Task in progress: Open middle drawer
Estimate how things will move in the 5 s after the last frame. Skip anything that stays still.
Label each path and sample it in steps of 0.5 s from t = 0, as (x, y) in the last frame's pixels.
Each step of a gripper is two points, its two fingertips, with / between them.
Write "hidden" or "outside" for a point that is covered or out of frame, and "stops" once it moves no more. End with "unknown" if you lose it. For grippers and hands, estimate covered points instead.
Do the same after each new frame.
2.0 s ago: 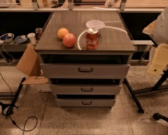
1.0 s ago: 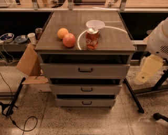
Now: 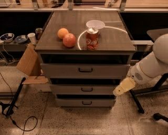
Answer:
robot gripper: (116, 95)/(114, 92) (113, 97)/(111, 94) (110, 99)/(109, 96) (106, 99)/(105, 96) (99, 94)/(98, 91) (92, 90)/(91, 87) (86, 88)/(85, 85) (84, 87)/(84, 85) (82, 86)/(82, 84) (81, 85)/(81, 83) (80, 85)/(79, 83)

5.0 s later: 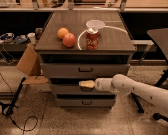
robot gripper: (80, 85)/(79, 83) (81, 85)/(81, 83) (86, 85)/(86, 83) (87, 85)/(88, 82) (88, 83)/(89, 80) (88, 83)/(89, 80) (88, 83)/(88, 80) (87, 83)/(88, 80) (87, 83)/(87, 80) (86, 84)/(87, 81) (85, 85)/(86, 82)

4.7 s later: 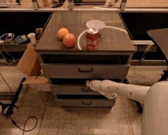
gray drawer with black handle: (86, 87) (86, 88) (86, 89) (86, 89) (86, 90) (86, 90) (86, 91) (86, 91) (86, 92) (86, 92) (86, 93)
robot gripper: (86, 84)/(87, 82) (85, 85)/(86, 83) (86, 86)/(87, 84) (87, 88)/(88, 85) (87, 89)/(88, 86) (87, 89)/(88, 86) (87, 90)/(87, 87) (87, 91)/(87, 88) (88, 92)/(88, 89) (88, 93)/(89, 90) (89, 95)/(90, 92)

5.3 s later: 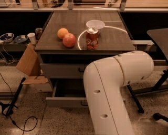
gray drawer with black handle: (86, 94) (86, 95) (86, 97) (86, 98) (86, 100) (86, 102) (86, 103) (86, 104) stops
robot gripper: (90, 96)/(90, 94) (93, 99)/(93, 97) (96, 103)/(96, 100) (97, 105)/(97, 102) (97, 108)/(98, 105) (98, 112)/(98, 109) (98, 114)/(99, 111) (99, 116)/(100, 113) (102, 113)/(102, 110) (104, 107)/(105, 104) (106, 103)/(107, 100)

